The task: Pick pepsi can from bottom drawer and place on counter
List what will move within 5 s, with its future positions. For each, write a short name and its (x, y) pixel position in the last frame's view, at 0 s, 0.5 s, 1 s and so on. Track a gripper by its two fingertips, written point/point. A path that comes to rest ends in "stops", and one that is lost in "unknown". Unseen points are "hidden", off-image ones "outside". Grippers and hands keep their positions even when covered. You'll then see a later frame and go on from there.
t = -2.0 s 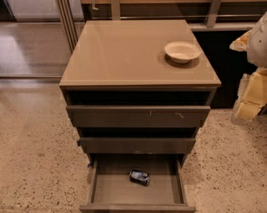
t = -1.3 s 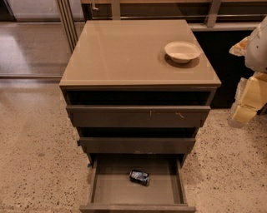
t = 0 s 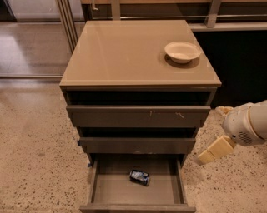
robot gripper: (216, 109)/(198, 162) (220, 113)/(196, 165) (214, 127)/(189, 174) (205, 145)/(178, 186) (201, 154)/(175, 192) (196, 157)/(172, 193) (185, 161)/(165, 191) (178, 159)/(159, 188) (172, 161)/(154, 188) (166, 164)/(151, 190) (160, 167)/(147, 192)

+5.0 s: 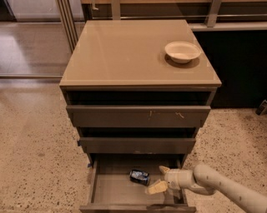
blue pepsi can: (140, 177) (140, 177) (140, 177) (140, 177) (140, 177) (140, 177) (140, 176) (137, 176) (134, 177) stops
robot gripper: (160, 167)/(147, 192) (160, 168)/(146, 193) (161, 169)/(145, 193) (160, 169)/(144, 193) (158, 169)/(143, 194) (153, 167)/(140, 192) (147, 166)/(135, 191) (144, 167)/(132, 192) (140, 170)/(130, 189) (136, 173)/(130, 185) (136, 173)/(130, 184)

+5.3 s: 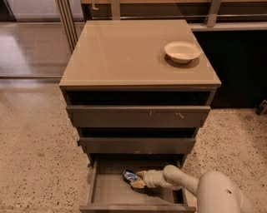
blue pepsi can: (132, 177) (138, 176) (144, 175) (148, 176) (146, 176) (146, 173) (146, 165) (144, 158) (144, 155) (145, 149) (146, 130)
robot gripper: (136, 173)/(130, 184) (142, 172)/(137, 183) (148, 171)/(144, 183) (151, 171)/(149, 183) (150, 171)/(148, 184) (150, 167)/(148, 181) (150, 158)/(148, 174) (148, 150)/(145, 168) (147, 146)/(144, 166) (148, 140)/(146, 160) (149, 121)/(147, 142)

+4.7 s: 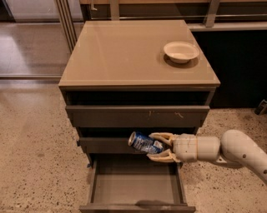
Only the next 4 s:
blue pepsi can: (146, 144) (144, 122) (139, 100) (136, 80) (134, 67) (132, 60) stops
robot gripper: (149, 135)/(147, 156) (147, 114)/(145, 135) (143, 91)/(141, 113) (140, 69)/(137, 93) (138, 57)/(135, 81) (137, 52)/(132, 74) (136, 54)/(129, 71) stops

